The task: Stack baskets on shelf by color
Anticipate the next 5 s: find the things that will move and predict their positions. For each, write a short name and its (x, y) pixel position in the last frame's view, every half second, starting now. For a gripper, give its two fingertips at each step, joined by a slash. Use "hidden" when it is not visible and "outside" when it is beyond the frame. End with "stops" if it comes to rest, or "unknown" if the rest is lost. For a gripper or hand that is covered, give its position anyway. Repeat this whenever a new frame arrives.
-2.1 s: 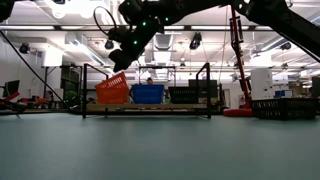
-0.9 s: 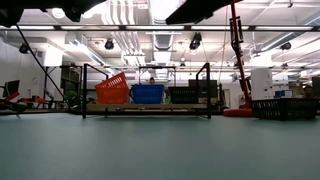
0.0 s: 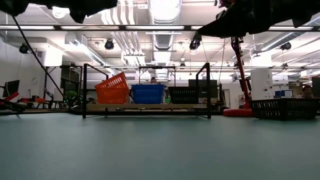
orange plastic basket: (112, 85) (112, 85) (112, 85) (111, 85) (109, 82) (106, 79) (106, 83) (107, 88) (108, 93) stops
robot's left gripper: (116, 3)/(117, 1) (114, 24)/(114, 24) (117, 62)/(117, 63) (120, 79)/(120, 81) (115, 77)/(115, 77) (112, 74)/(112, 74) (113, 80)/(113, 80) (114, 80)/(113, 82) (114, 78)/(112, 79) (113, 77)/(111, 78) (104, 85)/(101, 86)
robot's right gripper: (195, 31)/(194, 31) (204, 36)/(204, 36) (204, 39)/(203, 39) (204, 40)/(204, 41) (205, 42)/(205, 42) (204, 42)/(204, 42) (204, 42)/(204, 42) (205, 43)/(204, 43) (205, 45)/(205, 45) stops

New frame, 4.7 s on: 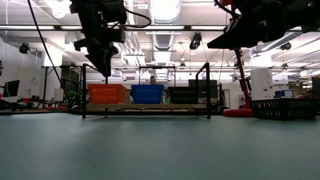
robot's left gripper: (109, 76)/(107, 77) (104, 84)/(102, 85) (111, 77)/(109, 78) (117, 75)/(116, 78) (117, 89)/(117, 91) (118, 90)/(117, 91) (114, 73)/(112, 74) (107, 85)/(106, 85) (120, 91)/(120, 91) (128, 59)/(128, 59) (123, 17)/(123, 17)
robot's right gripper: (206, 45)/(205, 45) (206, 45)/(205, 46) (206, 45)/(205, 46) (206, 46)/(205, 46) (206, 47)/(206, 47) (207, 48)/(206, 49) (207, 48)/(206, 49) (207, 49)/(206, 49) (207, 50)/(207, 51) (206, 44)/(205, 44) (204, 24)/(203, 24)

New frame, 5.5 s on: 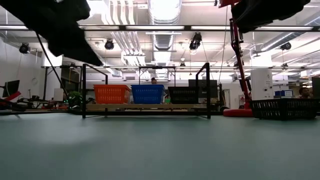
robot's left gripper: (101, 63)/(101, 63) (117, 70)/(117, 70) (116, 78)/(116, 78) (124, 66)/(124, 66) (127, 33)/(127, 33) (126, 26)/(126, 26) (129, 3)/(129, 3) outside outside outside outside
robot's right gripper: (234, 22)/(232, 23) (226, 31)/(225, 32) (225, 34)/(224, 35) (224, 38)/(223, 38) (223, 36)/(222, 36) (226, 23)/(224, 24) (240, 24)/(239, 25) (238, 27)/(237, 27) (238, 32)/(237, 32) (240, 36)/(238, 36) (239, 35)/(237, 35)

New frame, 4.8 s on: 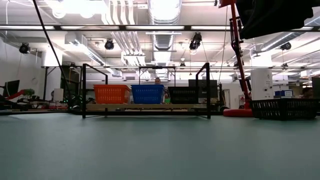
blue plastic basket: hidden hidden (7, 101) (118, 84) (141, 98) (140, 108) (139, 109) (139, 109) (139, 109) (143, 107) (144, 80)
robot's left gripper: outside outside outside (121, 73)/(121, 73) (125, 89)/(120, 90) (124, 65)/(115, 67) outside outside (106, 3)/(106, 3) (106, 3)/(106, 3) (106, 7)/(106, 7)
robot's right gripper: (239, 35)/(237, 35) (239, 35)/(237, 35) (238, 35)/(237, 35) (235, 28)/(234, 28) (233, 24)/(232, 25) (231, 15)/(225, 20) (197, 27)/(191, 29) (163, 71)/(158, 70) (155, 99)/(151, 97) (149, 112)/(148, 111) (138, 75)/(138, 75)

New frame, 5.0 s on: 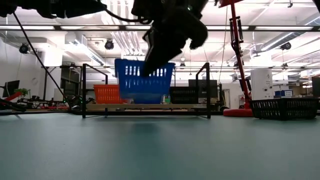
blue plastic basket: (144, 80) (142, 58) (146, 69) (149, 78) (149, 84) (149, 91) stops
robot's left gripper: (106, 7)/(106, 7) (105, 15)/(105, 15) (105, 16)/(105, 16) (105, 15)/(105, 16) (105, 15)/(105, 16) (105, 16)/(105, 16) (105, 16)/(105, 16) (105, 16)/(105, 16) (116, 12)/(116, 12) (129, 18)/(129, 18) (134, 48)/(134, 48)
robot's right gripper: (138, 75)/(138, 75) (139, 57)/(139, 57) (146, 63)/(146, 63) (144, 78)/(144, 78) (145, 82)/(145, 82) (149, 76)/(150, 75) (138, 69)/(138, 69) (135, 67)/(135, 67) (163, 48)/(163, 48) (200, 42)/(200, 42) (211, 46)/(211, 46)

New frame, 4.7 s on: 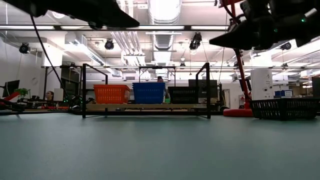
robot's left gripper: (137, 24)/(137, 24) (116, 53)/(116, 53) (120, 70)/(120, 70) (125, 83)/(125, 83) (119, 84)/(119, 84) (116, 81)/(116, 81) (120, 84)/(120, 84) (119, 86)/(119, 86) (124, 85)/(124, 85) (135, 47)/(135, 47) (135, 14)/(135, 14)
robot's right gripper: (207, 42)/(207, 42) (211, 46)/(211, 46) (210, 45)/(210, 45) (210, 47)/(210, 47) (211, 49)/(211, 49) (211, 51)/(211, 51) (211, 51)/(211, 51) (211, 51)/(211, 51) (211, 51)/(211, 51) (219, 48)/(219, 48) (236, 13)/(236, 13)

